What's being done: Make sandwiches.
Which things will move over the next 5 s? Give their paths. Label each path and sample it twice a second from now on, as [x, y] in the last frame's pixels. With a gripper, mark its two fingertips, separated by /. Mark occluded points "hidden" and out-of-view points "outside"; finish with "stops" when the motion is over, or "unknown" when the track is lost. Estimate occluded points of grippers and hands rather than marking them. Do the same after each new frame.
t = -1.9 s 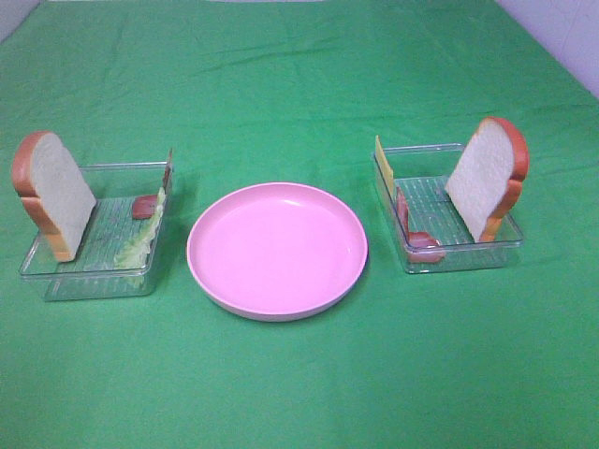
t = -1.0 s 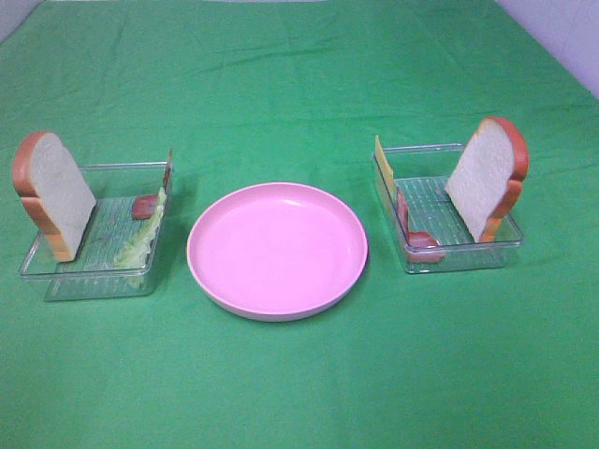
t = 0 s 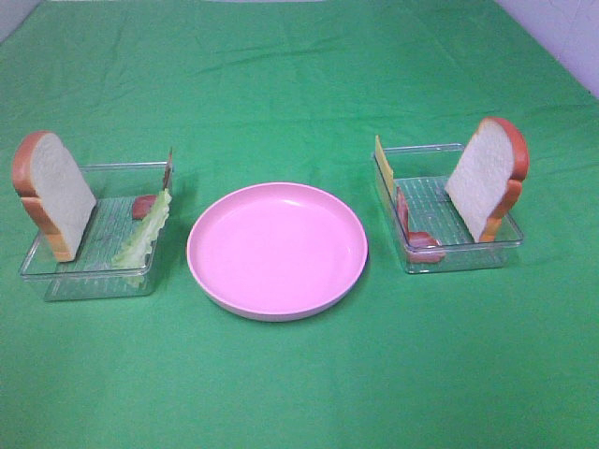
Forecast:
white bread slice: [54, 195] [54, 195] [54, 195] [54, 195] [54, 195] [54, 195] [88, 151] [124, 104] [160, 56] [265, 157] [290, 206]
left gripper: outside outside outside [0, 143]/[60, 141] [4, 168]/[73, 166] [17, 170]/[71, 177] [51, 123]/[96, 127] [86, 73]/[122, 72] [122, 22]/[148, 18] [232, 138]/[260, 135] [260, 186]/[288, 184]

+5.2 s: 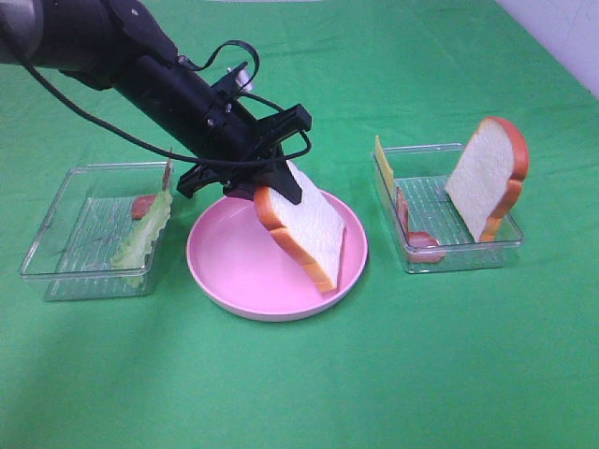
white bread slice: [299, 225] [297, 232] [294, 238] [290, 236] [280, 250] stops
green lettuce leaf: [142, 239] [143, 239] [144, 239] [144, 239] [144, 239] [144, 239] [144, 239] [144, 239] [142, 239] [140, 239] [148, 220]
left gripper: [271, 205]/[299, 203] [262, 216]/[304, 210] [252, 228]/[309, 216] [238, 211]/[296, 196] [171, 162]/[239, 154] [92, 174]/[170, 179] [113, 202]/[184, 207] [119, 217]/[188, 223] [132, 222]/[175, 227] [149, 222]/[157, 224] [150, 201]/[158, 203]

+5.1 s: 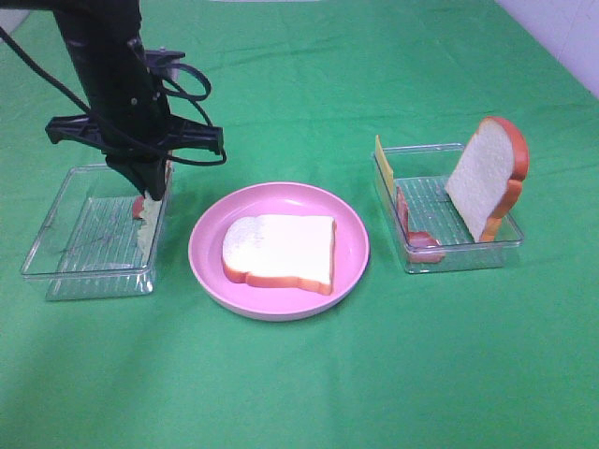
green lettuce leaf: [149, 218] [250, 169] [281, 194] [294, 236] [289, 242] [286, 246] stops
left gripper: [151, 198]/[158, 200] [244, 152]/[252, 152] [265, 179]/[273, 178] [268, 221]/[275, 221] [249, 222]/[286, 218] [186, 140]/[241, 133] [142, 129]/[201, 126] [116, 167]/[176, 172] [126, 169]/[180, 173] [135, 165]/[181, 168] [138, 166]/[180, 170]

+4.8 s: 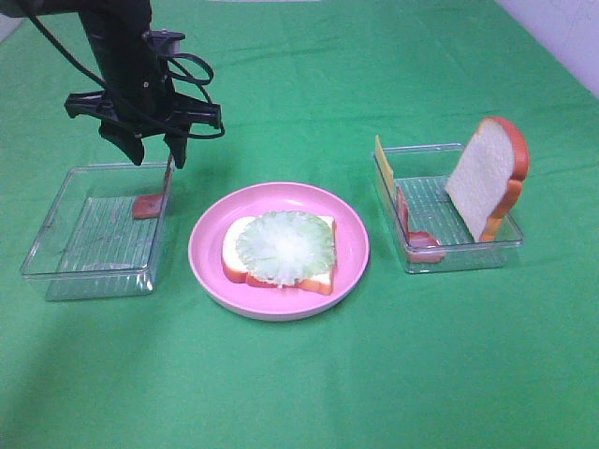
bacon strip: [155, 193] [155, 193] [155, 193] [160, 188] [239, 113] [316, 131] [316, 212] [310, 242] [302, 246] stops
left gripper: [138, 166]/[180, 168] [139, 168]/[179, 171] [148, 171]/[172, 173] [163, 165]/[169, 165] [217, 90]/[225, 88] [304, 106]/[313, 103] [291, 191]/[299, 190] [263, 216]/[279, 216] [217, 182]/[272, 184] [167, 17]/[234, 13] outside

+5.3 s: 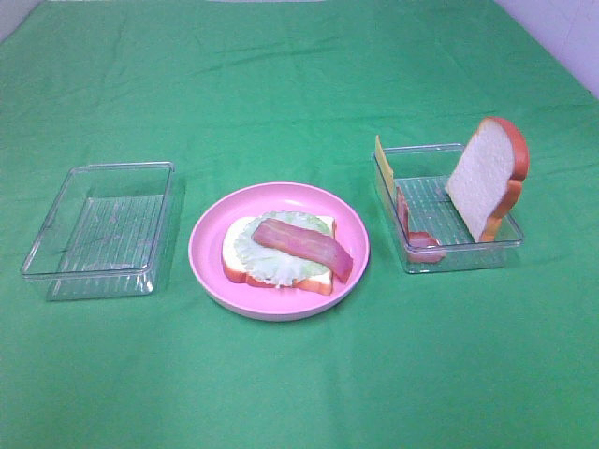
bacon strip: [415, 232] [415, 232] [415, 232] [415, 232] [415, 232] [415, 232] [415, 232] [415, 232] [413, 222] [406, 187] [327, 186]
right gripper: outside outside outside outside outside outside [375, 190]/[422, 184] [383, 204]/[407, 201] [392, 202]/[399, 202] [402, 159]/[409, 160] [325, 141]/[332, 145]

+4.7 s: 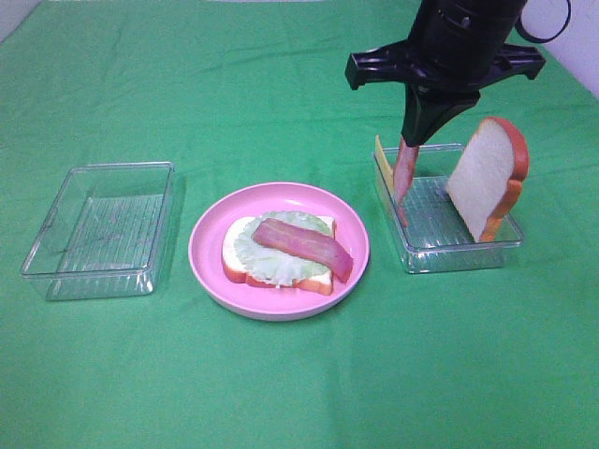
bacon strip: [404, 175] [289, 192] [219, 211] [243, 228] [265, 237] stops
right gripper: [405, 144]/[413, 146] [285, 139]/[291, 145] [223, 162]/[229, 168] [272, 199]/[279, 203] [288, 207]/[327, 214] [316, 157]/[373, 160] [343, 122]/[397, 120] [356, 128]/[401, 126] [359, 151]/[399, 149] [365, 160]/[394, 158] [375, 158]/[390, 157]

